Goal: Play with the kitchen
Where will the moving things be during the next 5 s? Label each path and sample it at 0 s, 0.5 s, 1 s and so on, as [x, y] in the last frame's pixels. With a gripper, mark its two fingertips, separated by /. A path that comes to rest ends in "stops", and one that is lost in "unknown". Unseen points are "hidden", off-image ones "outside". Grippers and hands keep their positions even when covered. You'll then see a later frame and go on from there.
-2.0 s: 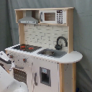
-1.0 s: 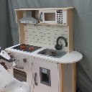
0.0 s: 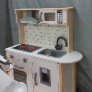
gripper: [6, 57]/[11, 62] [6, 57]/[13, 62] [8, 57]/[14, 62] [9, 57]/[16, 61] [11, 58]/[18, 60] [14, 60]/[20, 62] [18, 60]/[25, 62] [23, 61]/[29, 63] [23, 60]/[29, 62] [22, 60]/[29, 62] [21, 60]/[28, 62]

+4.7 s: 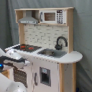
gripper: [23, 60]/[29, 61] [20, 60]/[26, 63] [16, 61]/[22, 64] [13, 60]/[19, 64] [11, 60]/[17, 65] [10, 60]/[15, 66] [9, 60]/[14, 67] [9, 61]/[13, 68] [9, 62]/[13, 70] [10, 63]/[14, 70] [12, 62]/[15, 70]

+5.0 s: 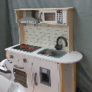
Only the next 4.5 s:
gripper: [12, 62]/[15, 70] [14, 62]/[17, 69] [16, 62]/[17, 70] [17, 63]/[18, 70] [18, 63]/[19, 70] [19, 64]/[20, 71] [20, 64]/[21, 72] [21, 64]/[22, 71] [18, 63]/[19, 71] [17, 63]/[18, 70]

